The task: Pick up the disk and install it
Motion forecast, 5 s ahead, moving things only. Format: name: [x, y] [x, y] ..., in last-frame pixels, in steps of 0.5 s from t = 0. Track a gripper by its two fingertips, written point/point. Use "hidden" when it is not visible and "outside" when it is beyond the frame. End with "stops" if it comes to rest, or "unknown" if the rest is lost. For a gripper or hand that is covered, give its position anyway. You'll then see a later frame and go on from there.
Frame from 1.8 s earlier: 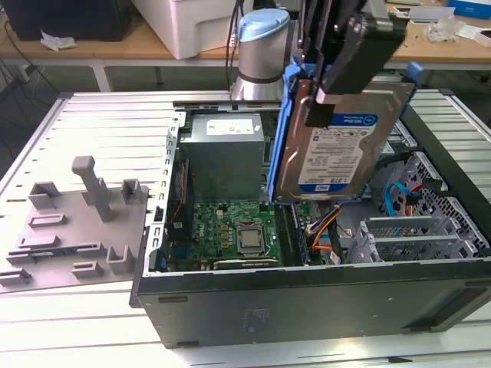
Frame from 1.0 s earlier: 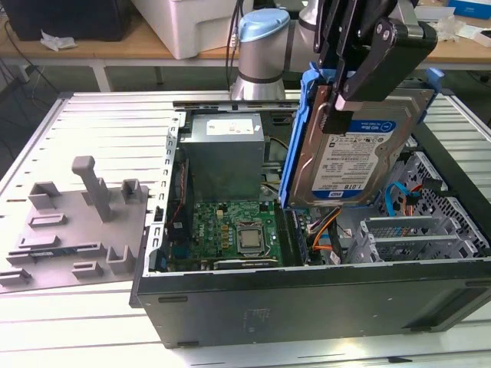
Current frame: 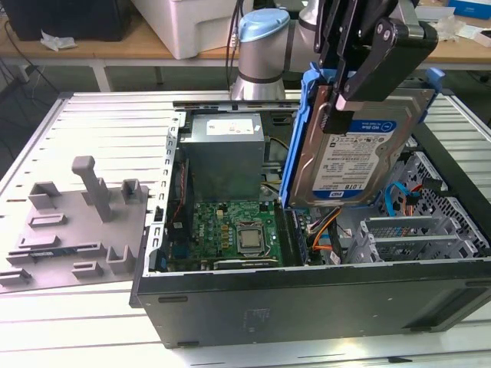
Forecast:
hard drive in blue caddy: [354, 142] [357, 142] [364, 144] [376, 147] [389, 150] [410, 152] [446, 156] [454, 157] [457, 158] stops
gripper: [327, 118]/[336, 135] [330, 118]/[340, 135] [337, 120]/[347, 137] [351, 124]/[362, 142] [365, 126]/[377, 144] [381, 128]/[394, 146] [427, 131]/[444, 149] [437, 132]/[454, 150] [441, 133]/[459, 151] stops

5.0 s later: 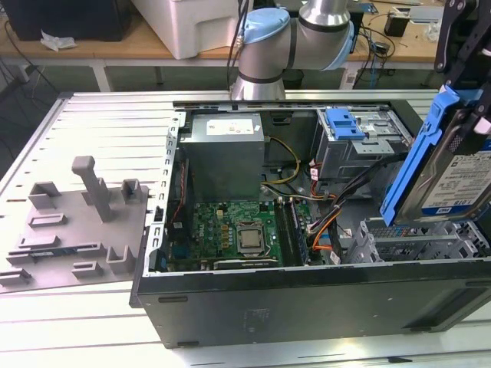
hard drive in blue caddy: [459, 159] [457, 159] [454, 159] [452, 159] [451, 160] [451, 161] [451, 161] [450, 162] stops
gripper: [441, 134]/[458, 153] [440, 134]/[455, 152] [438, 134]/[454, 153] [437, 133]/[451, 152] [435, 135]/[450, 154] [436, 136]/[450, 155] [435, 137]/[449, 156] [435, 137]/[449, 155] [434, 138]/[449, 156] stops

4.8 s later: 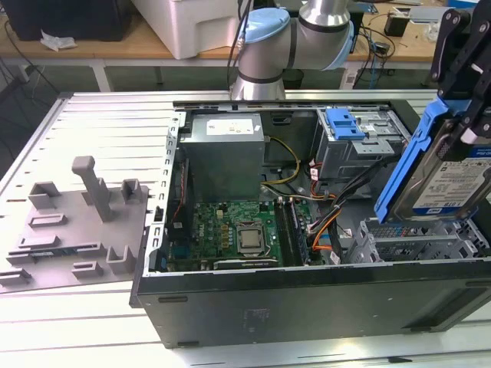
hard drive in blue caddy: [449, 164] [448, 165] [447, 166] [445, 167] [443, 169] [442, 170] [440, 172] [439, 174] stops
gripper: [433, 140]/[447, 158] [432, 141]/[446, 160] [431, 142]/[444, 161] [429, 144]/[443, 162] [428, 145]/[441, 164] [426, 147]/[439, 165] [425, 148]/[437, 167] [424, 150]/[436, 169] [424, 152]/[436, 170] stops

